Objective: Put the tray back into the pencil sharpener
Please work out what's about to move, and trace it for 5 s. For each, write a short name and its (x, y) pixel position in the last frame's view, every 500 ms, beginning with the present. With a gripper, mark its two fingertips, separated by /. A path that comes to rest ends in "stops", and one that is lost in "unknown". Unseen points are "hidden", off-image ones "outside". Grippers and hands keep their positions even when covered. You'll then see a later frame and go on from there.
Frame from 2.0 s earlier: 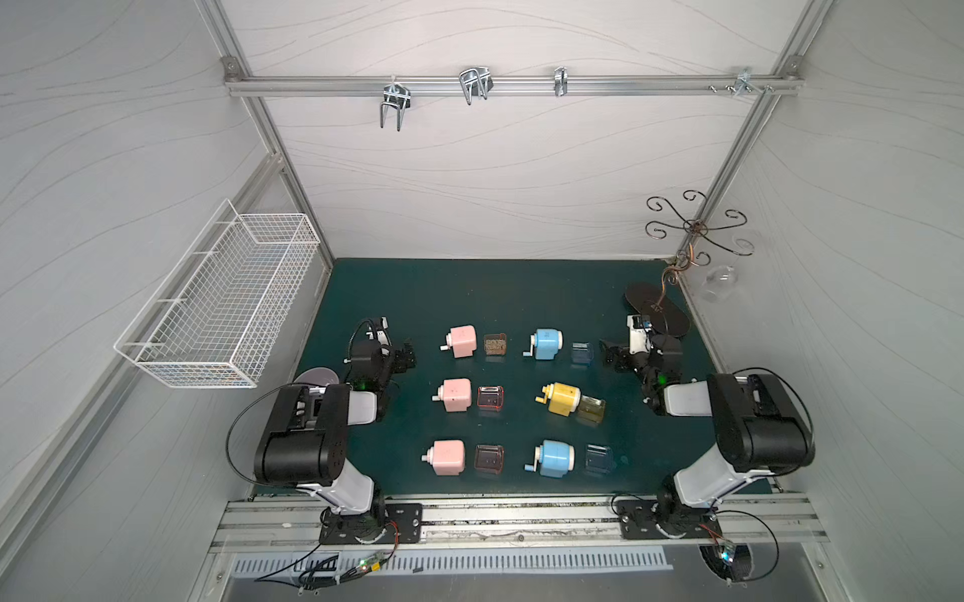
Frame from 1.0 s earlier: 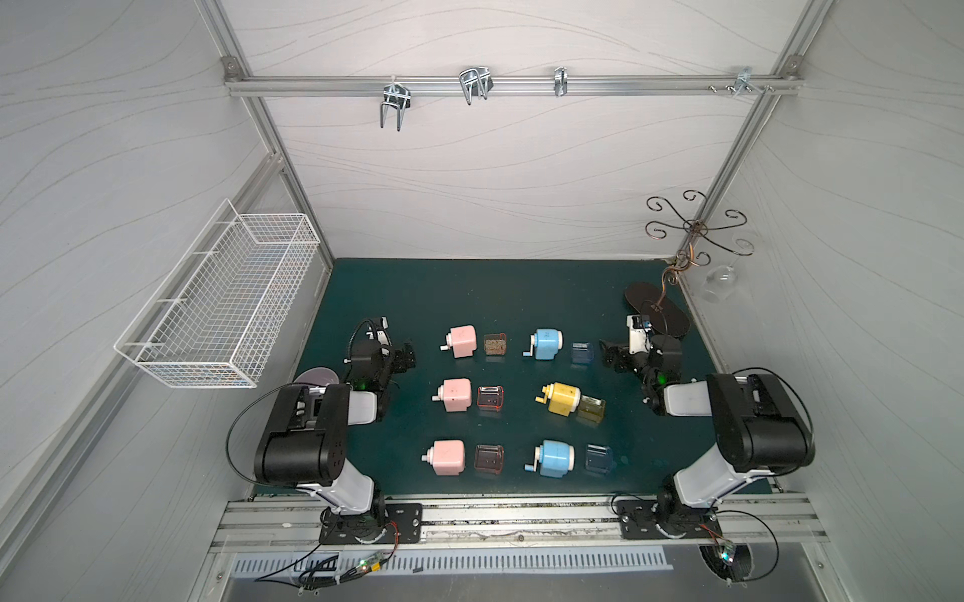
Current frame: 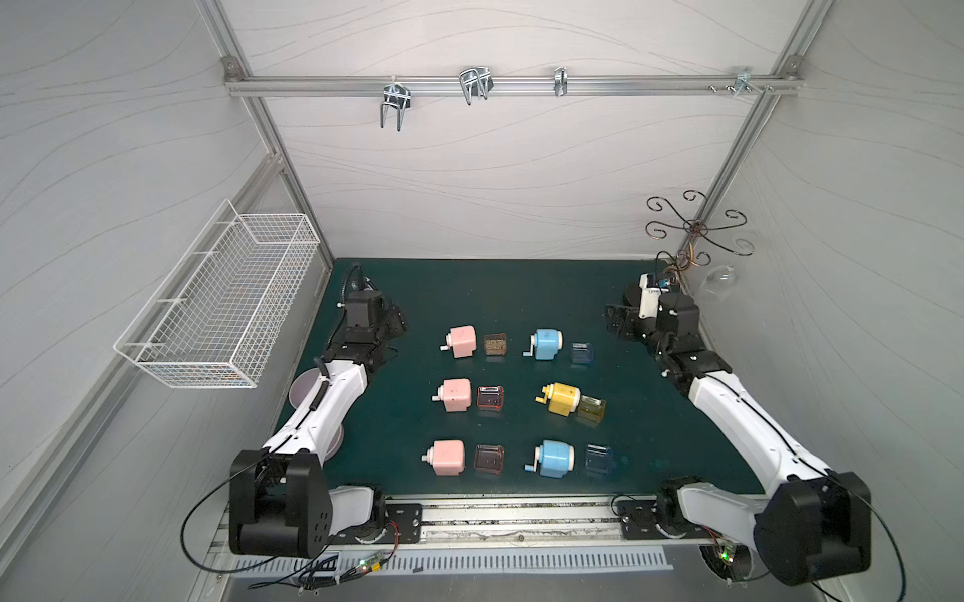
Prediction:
left gripper: (405, 330)/(404, 315) (404, 328)/(402, 310) (428, 332)/(427, 316) (437, 334)/(440, 320) (443, 337)/(451, 324) (446, 339)/(455, 327) stops
right gripper: (607, 327)/(605, 310) (562, 319)/(562, 303) (519, 322)/(522, 306) (505, 326)/(507, 311) (498, 330)/(499, 316) (494, 334)/(496, 322) (494, 341)/(496, 329) stops

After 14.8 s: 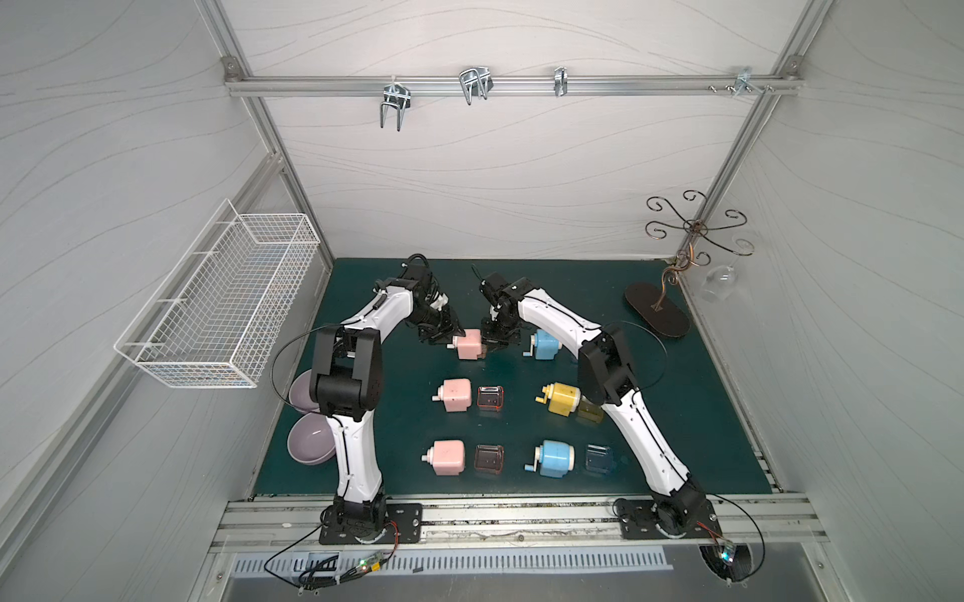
left gripper: (456, 340)/(464, 334) (456, 340)/(464, 334) (456, 340)/(464, 334) (455, 339)/(466, 332) (451, 334)/(462, 325) (438, 352)/(446, 340) (432, 382)/(439, 369) (436, 390)/(445, 378) stops
right gripper: (487, 345)/(485, 339) (484, 345)/(482, 339) (482, 345)/(481, 339) (486, 336)/(485, 330) (493, 337)/(490, 330) (499, 365)/(496, 355) (502, 392)/(499, 380) (500, 398)/(497, 385) (497, 396)/(495, 384) stops

